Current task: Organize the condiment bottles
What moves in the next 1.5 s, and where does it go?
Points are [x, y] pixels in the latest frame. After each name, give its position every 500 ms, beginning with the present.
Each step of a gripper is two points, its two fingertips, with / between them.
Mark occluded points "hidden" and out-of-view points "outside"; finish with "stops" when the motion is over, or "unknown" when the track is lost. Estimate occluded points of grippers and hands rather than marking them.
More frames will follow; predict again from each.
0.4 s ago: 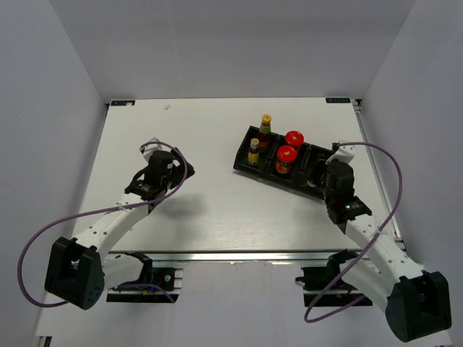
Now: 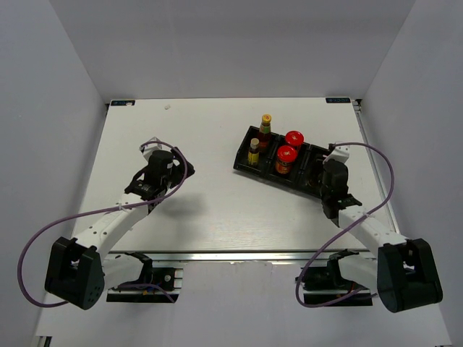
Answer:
robot's left gripper: [172, 177]/[191, 166] [172, 177]/[191, 166] [172, 177]/[191, 166] [157, 173]/[176, 160]
robot's right gripper: [313, 165]/[324, 167] [310, 167]/[330, 171] [317, 158]/[340, 164] [332, 159]/[355, 169]

